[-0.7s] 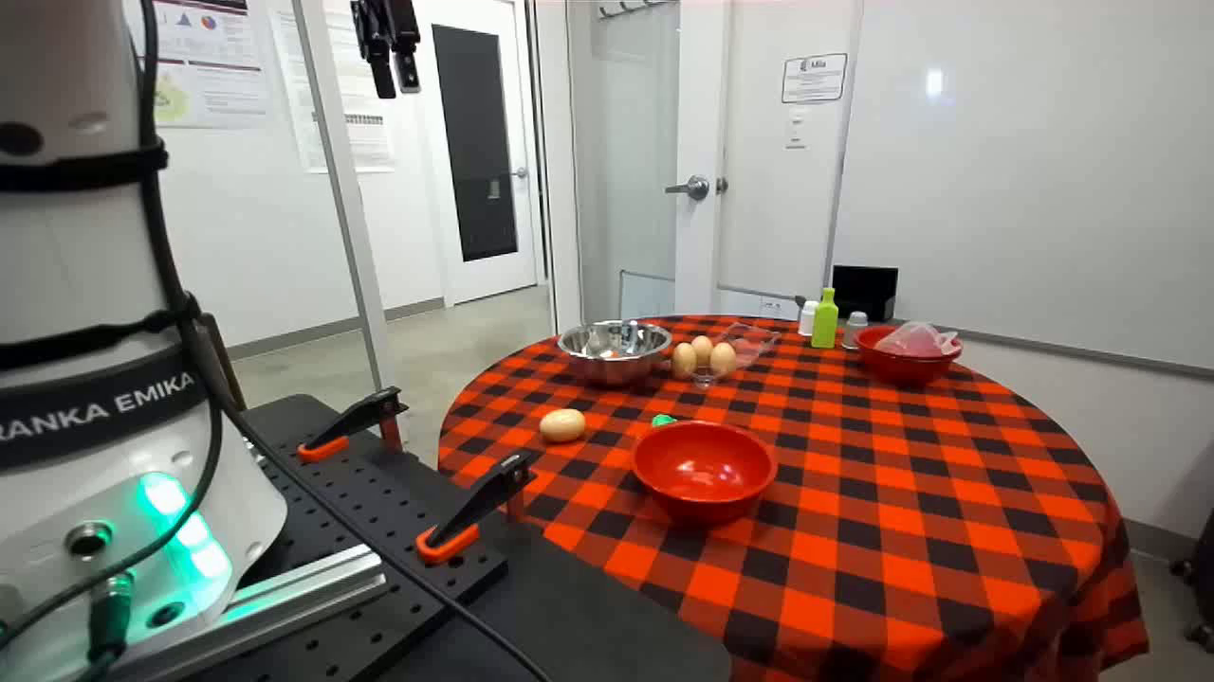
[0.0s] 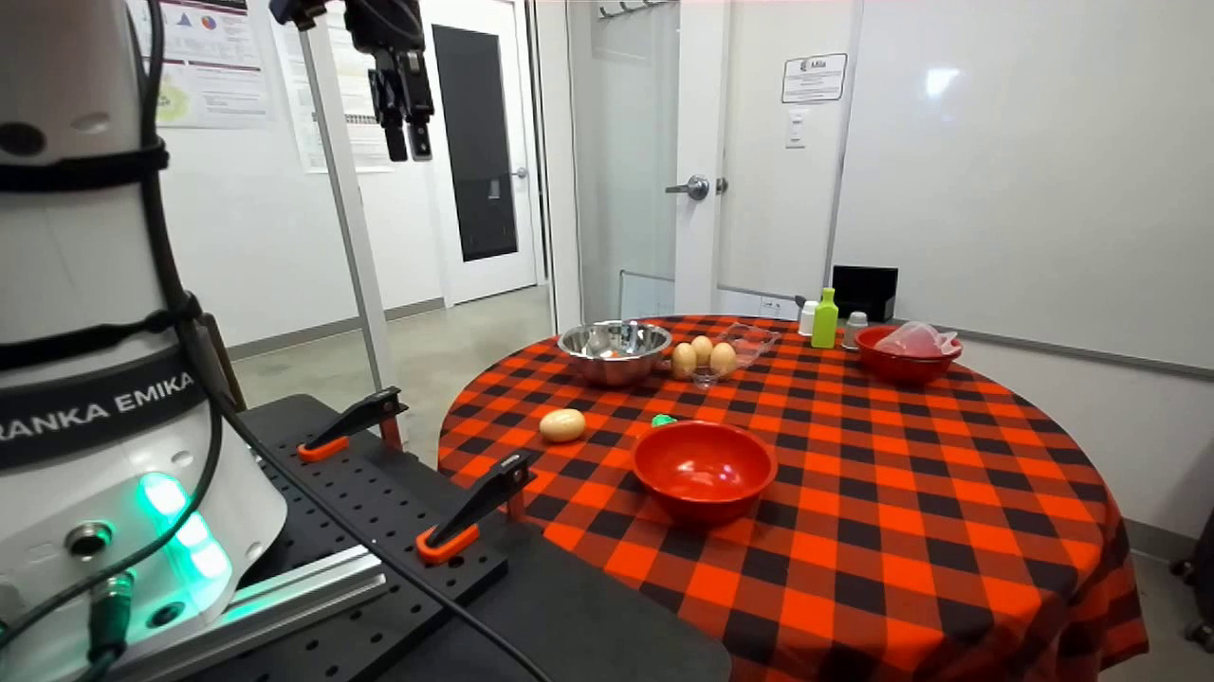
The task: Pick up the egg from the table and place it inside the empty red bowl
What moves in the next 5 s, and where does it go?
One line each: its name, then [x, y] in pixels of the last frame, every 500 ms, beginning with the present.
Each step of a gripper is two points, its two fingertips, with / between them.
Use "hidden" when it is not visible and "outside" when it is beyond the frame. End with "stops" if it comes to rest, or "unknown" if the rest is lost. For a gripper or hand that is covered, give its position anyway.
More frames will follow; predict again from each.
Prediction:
beige egg: [561, 424] [561, 424] [561, 424] [561, 424] [561, 424] [561, 424] [561, 424] [564, 423] [595, 406] [628, 391] [678, 403]
gripper: [425, 160]/[403, 160] [460, 246]/[435, 237] [502, 324]/[478, 308] [529, 381]/[512, 359] [549, 415]/[536, 390] [567, 432]/[553, 406] [572, 445]/[563, 425] [572, 443]/[566, 429] [590, 421]/[588, 406] [640, 414]/[638, 397] [698, 425]/[695, 405]

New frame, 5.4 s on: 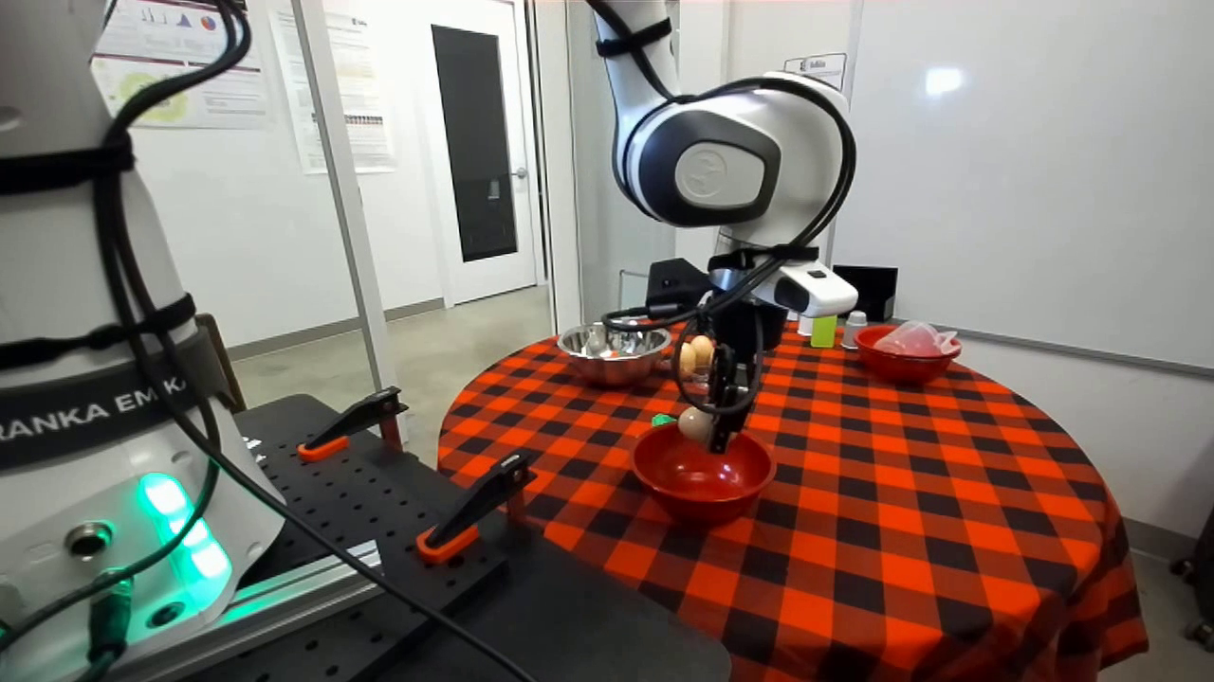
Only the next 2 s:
beige egg: [704, 424] [704, 451] [699, 464] stops
gripper: [716, 453]/[713, 431] [715, 481]/[711, 459] [706, 490]/[703, 468] [704, 496]/[701, 461] [714, 482]/[711, 439]

